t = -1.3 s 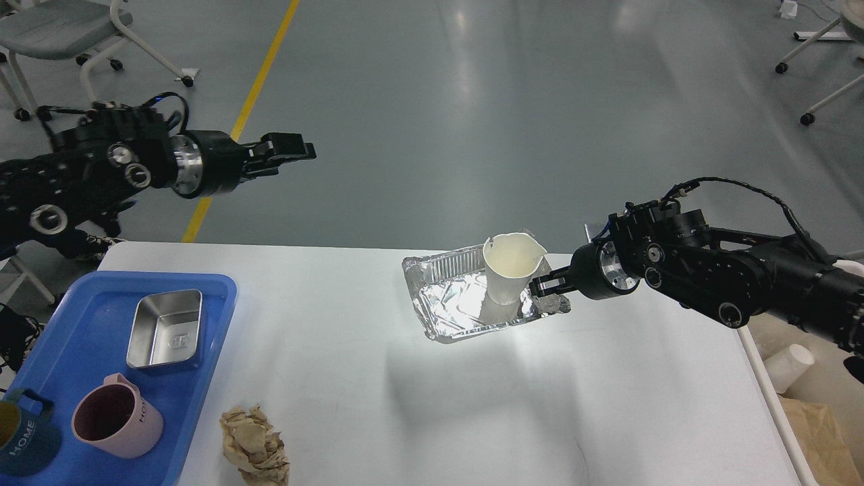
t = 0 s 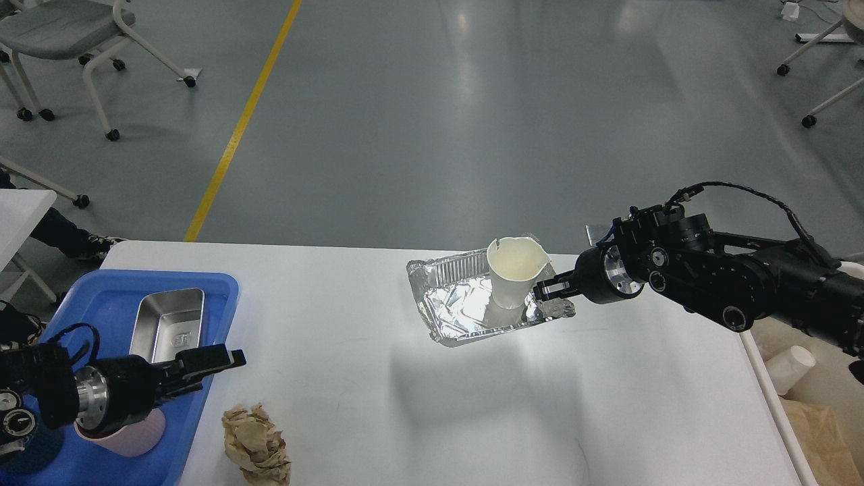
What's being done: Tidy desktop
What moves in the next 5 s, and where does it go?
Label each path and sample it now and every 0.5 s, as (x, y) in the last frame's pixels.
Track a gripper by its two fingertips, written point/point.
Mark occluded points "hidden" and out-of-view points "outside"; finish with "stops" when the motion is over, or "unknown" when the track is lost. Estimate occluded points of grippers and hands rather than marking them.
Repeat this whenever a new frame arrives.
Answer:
crumpled brown paper: (255, 447) (256, 447) (257, 447) (259, 448) (267, 450) (266, 429) (203, 310) (245, 267) (386, 253) (416, 276) (430, 298)
robot's left gripper: (235, 348)/(194, 372) (243, 385)/(200, 408) (252, 412)/(207, 428) (264, 428)/(234, 435) (261, 429)/(261, 429) (256, 402)/(256, 402) (190, 280)/(190, 280) (236, 235)/(236, 235) (378, 219)/(378, 219) (410, 244)/(396, 246) (442, 224)/(402, 235)

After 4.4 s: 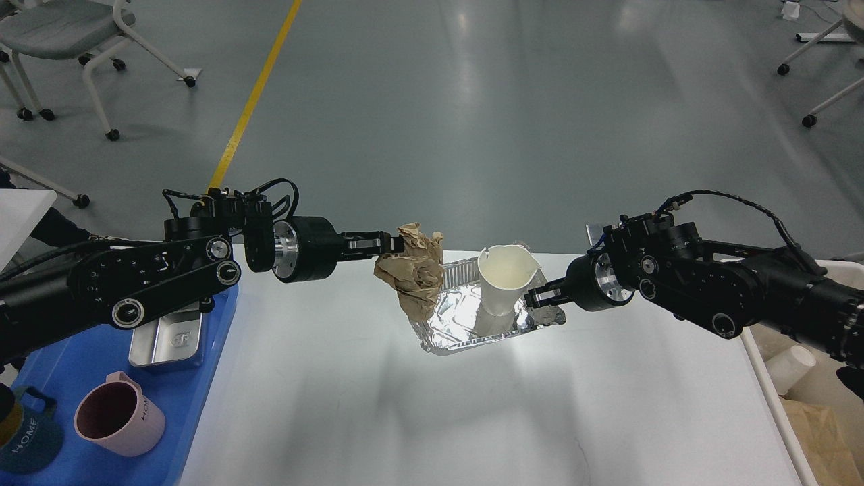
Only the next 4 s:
aluminum foil tray: (479, 305) (479, 303) (517, 280) (633, 251) (758, 267) (820, 332) (819, 407) (815, 427) (815, 427)
white paper cup: (504, 281) (502, 279) (536, 262) (661, 236) (800, 260) (854, 349) (804, 390) (783, 396) (783, 396)
crumpled brown paper: (413, 271) (427, 294) (469, 274) (599, 230) (744, 236) (823, 313) hidden hidden hidden
robot's left gripper: (403, 238)/(400, 238) (440, 235)/(401, 242) (323, 92)/(321, 144) (170, 157)/(211, 202) (186, 206)/(234, 243) (191, 219)/(237, 255) (198, 218)/(244, 254) (194, 221)/(240, 256) (194, 229)/(240, 265)
robot's right gripper: (523, 300)/(523, 300) (524, 297)/(524, 297) (556, 286)/(556, 286) (668, 268)/(668, 268) (817, 301)/(817, 301) outside outside (772, 200)/(758, 250) (645, 173)/(601, 211)

